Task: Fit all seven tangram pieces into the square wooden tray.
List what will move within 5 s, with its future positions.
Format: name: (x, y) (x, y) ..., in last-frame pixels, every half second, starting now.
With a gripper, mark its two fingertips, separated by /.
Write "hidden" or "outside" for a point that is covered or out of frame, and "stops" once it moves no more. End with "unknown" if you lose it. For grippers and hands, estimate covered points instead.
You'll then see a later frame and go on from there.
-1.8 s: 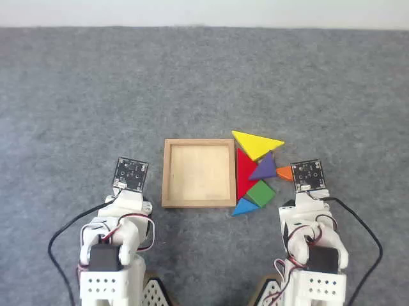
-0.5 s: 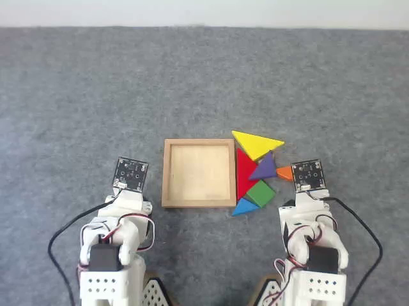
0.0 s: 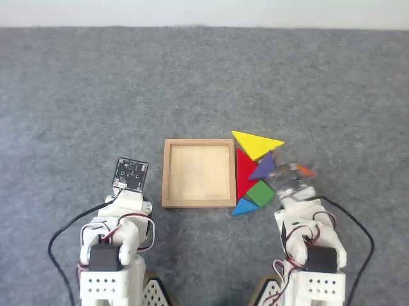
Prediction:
large yellow triangle: (257, 145) (257, 145) (257, 145) (257, 145) (267, 144) (299, 151) (316, 157) (314, 157) (313, 158) (307, 158) (299, 156)
orange parallelogram: (295, 173) (295, 173) (295, 173) (295, 173) (295, 173) (295, 173) (295, 173) (295, 173) (293, 178) (291, 185) (291, 185)
right gripper: (303, 191)/(309, 187) (313, 193)/(329, 172) (284, 175)/(300, 153) (256, 156)/(272, 134) (261, 153)/(273, 134) (292, 154)/(304, 140) (306, 156)/(320, 144) (304, 160)/(318, 146) (303, 161)/(317, 147) (300, 156)/(316, 144) (292, 146)/(312, 139)

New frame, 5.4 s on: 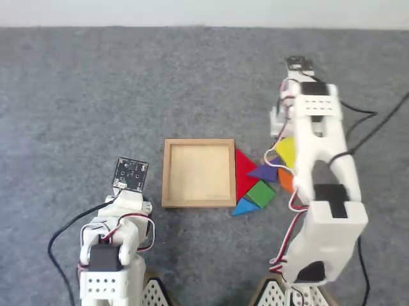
right gripper: (286, 138)/(309, 135) (274, 139)/(299, 136) (271, 140)/(296, 138) (270, 143)/(295, 141) (271, 149)/(293, 143) (270, 155)/(294, 145) (268, 159)/(294, 149) (270, 158)/(295, 151) (272, 155)/(297, 153) (271, 152)/(295, 154) (270, 151)/(295, 152)

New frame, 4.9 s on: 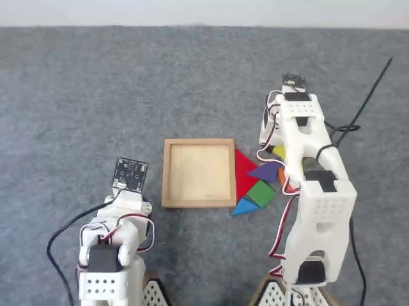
large yellow triangle: (289, 155) (289, 155) (289, 155) (289, 155) (289, 155) (289, 154) (288, 154) (288, 154) (289, 154) (293, 149) (283, 138)
right gripper: (270, 152)/(295, 154) (268, 149)/(292, 147) (268, 147)/(293, 142) (271, 148)/(297, 142) (270, 154)/(296, 148) (271, 154)/(295, 149) (271, 150)/(296, 144) (269, 152)/(295, 147) (270, 154)/(296, 149) (275, 152)/(296, 148) (269, 139)/(289, 137)

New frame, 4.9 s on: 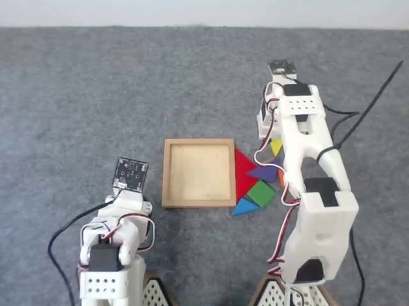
large yellow triangle: (284, 140) (276, 128) (275, 128) (276, 128) (276, 128) (276, 128) (286, 134) (301, 173) (302, 176) stops
right gripper: (271, 142)/(291, 139) (263, 128)/(284, 129) (262, 126)/(284, 129) (263, 126)/(284, 129) (255, 125)/(277, 126) (242, 124)/(266, 122) (261, 128)/(286, 126) (286, 164)/(318, 159) (289, 176)/(318, 160) (291, 187)/(318, 161) (294, 181)/(313, 161)

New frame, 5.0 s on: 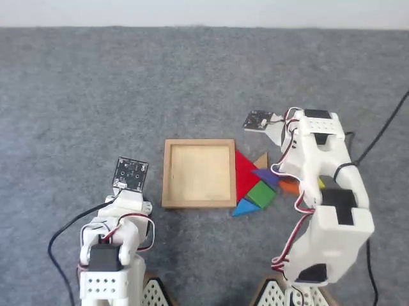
large yellow triangle: (302, 177) (303, 173) (305, 177) (328, 179) (328, 179) hidden (328, 179) (328, 178) (330, 181) (336, 187) (337, 190)
right gripper: (294, 181)/(313, 161) (297, 184)/(311, 161) (297, 185)/(314, 163) (315, 177)/(337, 158) (316, 175)/(341, 154) (321, 182)/(345, 161) (321, 179)/(344, 159) (325, 184)/(345, 163) (324, 189)/(346, 168) (326, 198)/(350, 177) (325, 203)/(350, 182)

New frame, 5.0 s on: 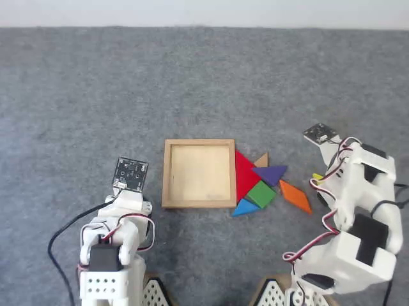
large yellow triangle: (337, 190) (336, 197) (339, 203) (339, 203) (339, 203) (338, 202) (338, 199) (339, 196) hidden (338, 194) (338, 194)
right gripper: (325, 203)/(350, 182) (325, 200)/(351, 187) (331, 200)/(357, 194) (332, 199)/(358, 200) (328, 202)/(354, 202) (326, 200)/(352, 199) (321, 196)/(348, 193) (319, 194)/(347, 188) (326, 199)/(354, 190) (328, 198)/(354, 189) (330, 197)/(353, 187)

